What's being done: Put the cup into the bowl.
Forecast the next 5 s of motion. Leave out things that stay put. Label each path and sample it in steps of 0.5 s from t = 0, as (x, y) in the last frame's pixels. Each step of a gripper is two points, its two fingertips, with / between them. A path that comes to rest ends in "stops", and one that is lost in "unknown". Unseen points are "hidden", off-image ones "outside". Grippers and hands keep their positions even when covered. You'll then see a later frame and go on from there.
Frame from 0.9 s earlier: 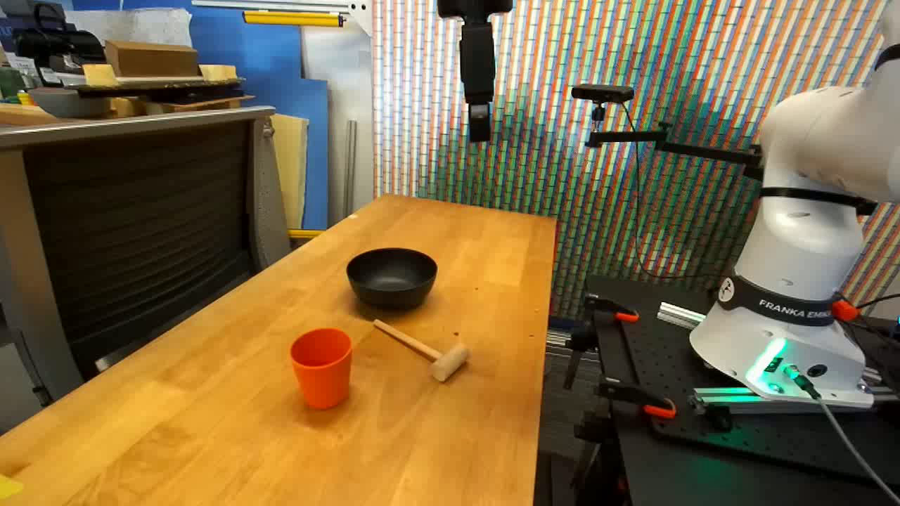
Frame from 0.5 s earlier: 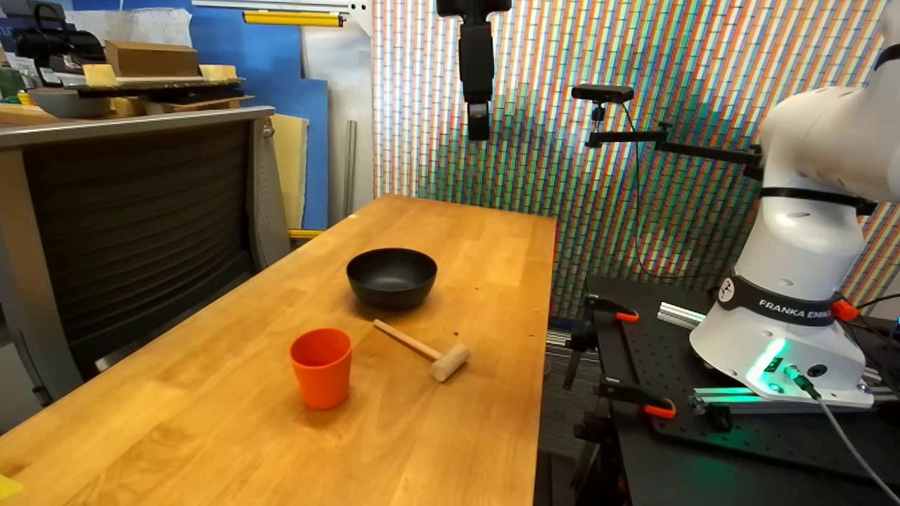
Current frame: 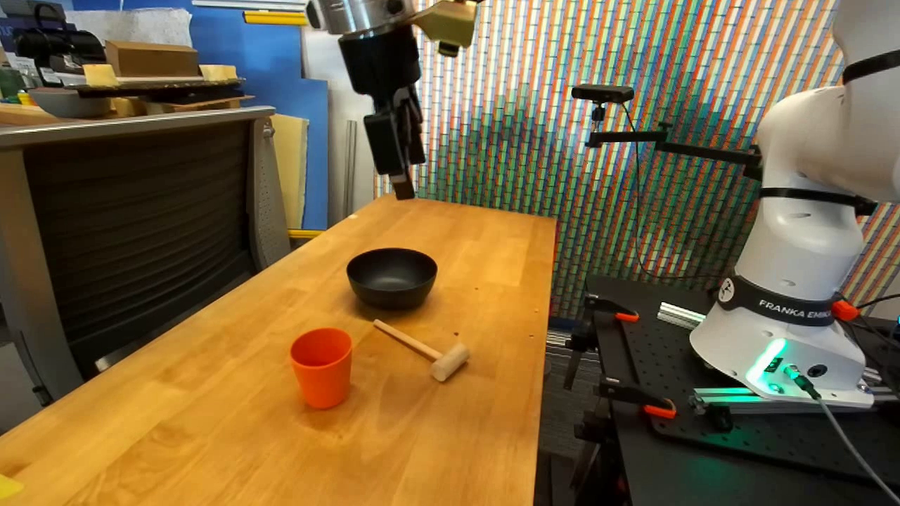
orange plastic cup: (322, 368) (322, 368) (322, 368) (322, 368) (322, 371) (314, 323) (326, 255) (383, 245) (396, 254) (397, 260) (400, 264)
gripper: (417, 163)/(406, 196) (354, 243)/(341, 283) (338, 286)/(323, 327) (349, 315)/(338, 348) (346, 337)/(343, 347) (329, 315)/(328, 318) (351, 204)/(348, 206) (422, 210)/(419, 213) (422, 244)/(419, 246) (421, 254)/(416, 255) (430, 266)/(425, 267)

